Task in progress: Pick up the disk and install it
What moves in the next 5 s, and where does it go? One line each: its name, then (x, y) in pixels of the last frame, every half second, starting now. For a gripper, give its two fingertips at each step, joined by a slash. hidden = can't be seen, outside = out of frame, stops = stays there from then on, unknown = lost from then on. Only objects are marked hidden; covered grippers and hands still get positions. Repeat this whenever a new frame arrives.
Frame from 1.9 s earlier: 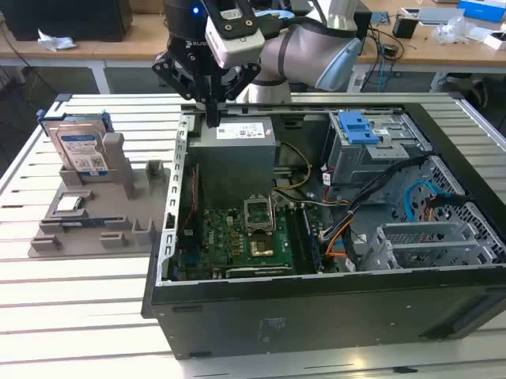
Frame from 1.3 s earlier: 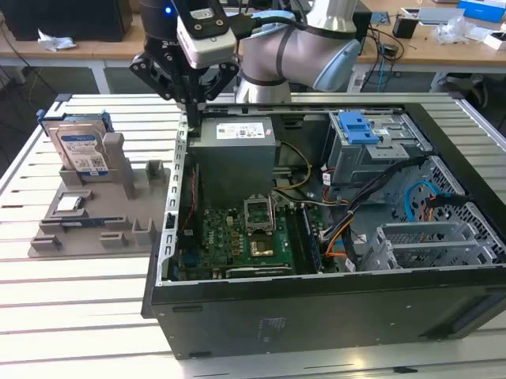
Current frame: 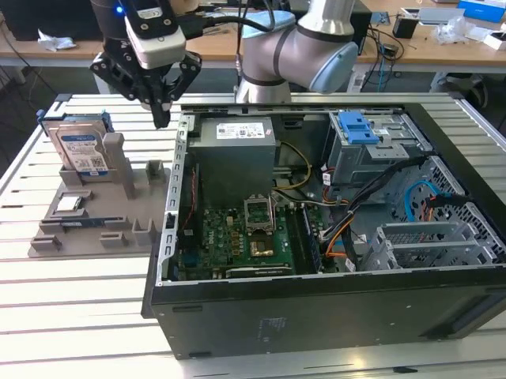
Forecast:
black robot gripper: (159, 128)/(165, 126) (148, 128)/(155, 126) (138, 128)/(145, 126) (129, 128)/(135, 126) (119, 128)/(125, 126) (108, 127)/(115, 126) (98, 127)/(104, 126) (88, 127)/(94, 126) (79, 127)/(85, 126) (72, 127)/(79, 125) (65, 125)/(72, 123)

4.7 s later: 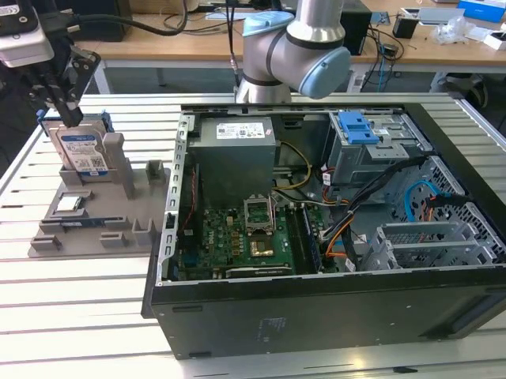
black robot gripper: (70, 126)/(76, 125) (63, 124)/(69, 122) (57, 122)/(64, 120) (54, 119)/(61, 117) (51, 116)/(57, 115) (48, 115)/(54, 113) (45, 114)/(51, 112) (42, 113)/(48, 112) (39, 112)/(45, 110) stops

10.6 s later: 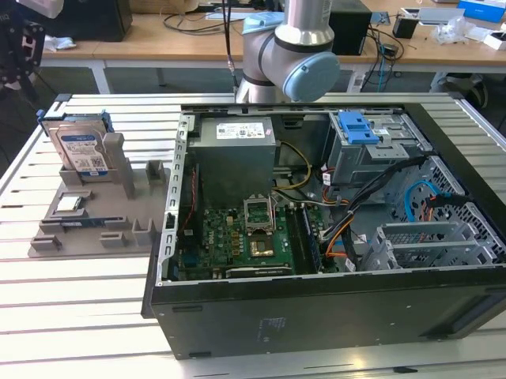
black robot gripper: (36, 111)/(41, 107) (36, 111)/(41, 107) (36, 111)/(40, 107) (36, 111)/(40, 106) (36, 112)/(41, 105) (33, 115)/(42, 101) (30, 117)/(43, 96) (30, 119)/(45, 95) (33, 119)/(48, 96) (36, 120)/(51, 97) (40, 121)/(54, 99)

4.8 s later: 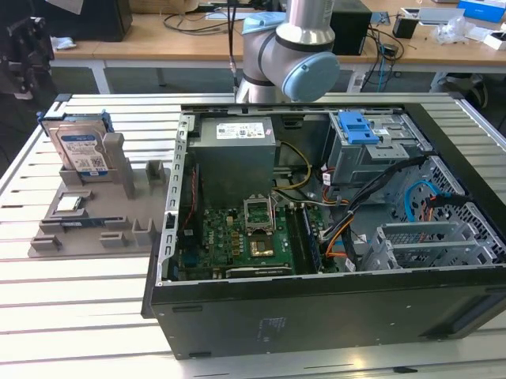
black robot gripper: (38, 120)/(52, 97) (42, 123)/(56, 102) (47, 126)/(60, 107) (51, 128)/(65, 111) (55, 131)/(69, 116) (55, 130)/(68, 113) (55, 128)/(67, 109) (55, 124)/(67, 107) (55, 123)/(67, 106) (56, 124)/(67, 108) (59, 130)/(69, 113)

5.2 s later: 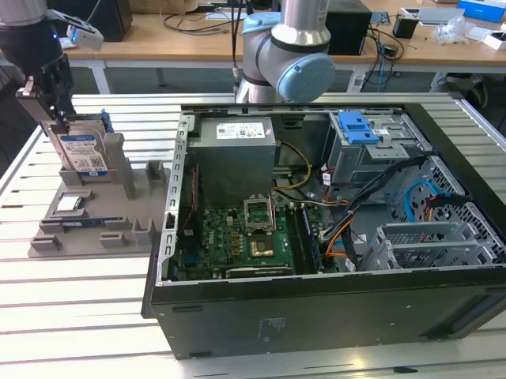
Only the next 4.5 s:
black robot gripper: (60, 133)/(70, 115) (62, 136)/(72, 118) (63, 139)/(73, 121) (62, 140)/(72, 121) (61, 141)/(71, 122) (60, 141)/(70, 122) (61, 142)/(70, 123) stops

